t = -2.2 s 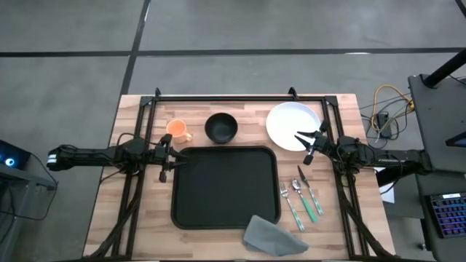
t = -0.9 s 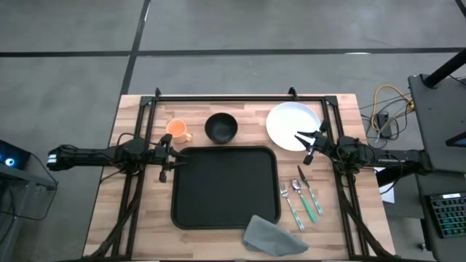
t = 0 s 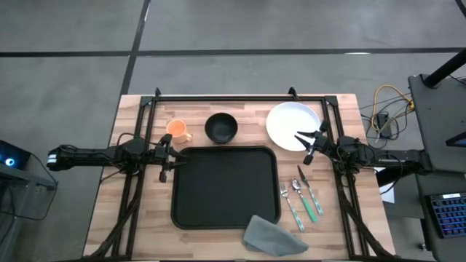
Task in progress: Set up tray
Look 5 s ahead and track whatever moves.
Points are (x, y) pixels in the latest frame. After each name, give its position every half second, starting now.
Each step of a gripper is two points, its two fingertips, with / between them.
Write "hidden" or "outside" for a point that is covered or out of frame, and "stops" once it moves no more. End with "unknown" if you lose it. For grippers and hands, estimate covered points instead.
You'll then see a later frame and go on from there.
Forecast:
robot's left gripper: (188, 159)/(188, 163) (188, 159)/(188, 163) (188, 151)/(189, 154) (181, 129)/(183, 132) (178, 128)/(182, 135) (181, 129)/(185, 136) (178, 131)/(182, 137) (176, 130)/(181, 136) (177, 134)/(181, 139) stops

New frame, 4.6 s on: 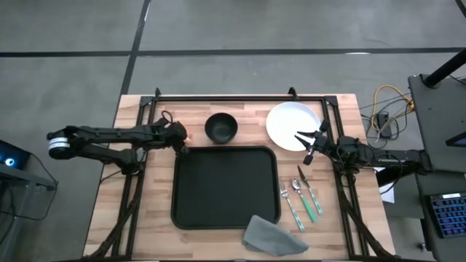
orange mug: (178, 132) hidden hidden (178, 132) (179, 132) (182, 140) (185, 149) (189, 156) hidden hidden hidden
robot's left gripper: (178, 134)/(182, 140) (179, 136)/(183, 142) (181, 138)/(182, 140) (182, 139)/(182, 139) (185, 138)/(185, 138) (190, 143)/(190, 143) (192, 154)/(192, 154) (195, 163)/(196, 163) stops

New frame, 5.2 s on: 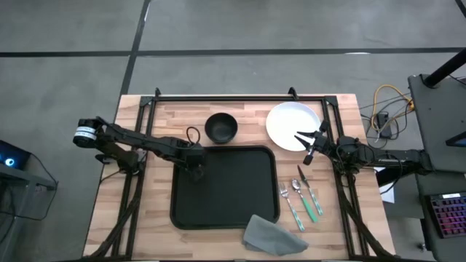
robot's left gripper: (193, 163)/(194, 164) (193, 161)/(194, 164) (195, 160)/(197, 164) (195, 158)/(197, 162) (199, 156)/(201, 159) (207, 154)/(208, 158) (202, 156)/(203, 161) (206, 154)/(207, 159) (214, 152)/(214, 156) (203, 156)/(204, 161) (196, 153)/(196, 158)

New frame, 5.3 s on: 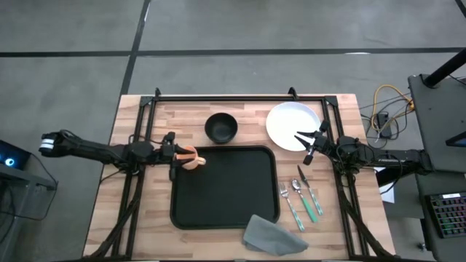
robot's right gripper: (295, 135)/(296, 133) (295, 135)/(296, 133) (294, 136)/(295, 134) (290, 140)/(292, 137) (287, 144)/(291, 135) (286, 151)/(289, 142) (288, 154)/(291, 145) (287, 153)/(290, 145) (288, 152)/(289, 148) (289, 149)/(289, 149) (284, 143)/(284, 143)

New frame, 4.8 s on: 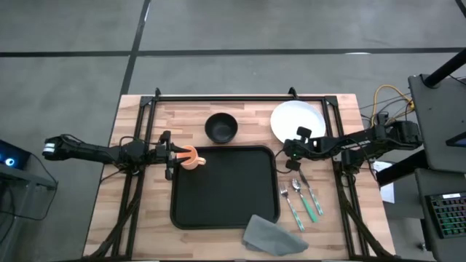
white plate: (298, 124) (288, 117) (278, 122) (271, 132) (265, 145) (259, 155) (256, 159) (250, 165) (243, 173) (235, 181) (231, 185)
robot's right gripper: (288, 146)/(288, 146) (280, 141)/(281, 141) (277, 147)/(277, 147) (275, 157)/(275, 156) (274, 171)/(274, 171) (275, 177)/(275, 177) (274, 179)/(274, 179) (267, 188)/(267, 188) (260, 195)/(260, 195) (258, 196)/(258, 196) (257, 200)/(257, 200)

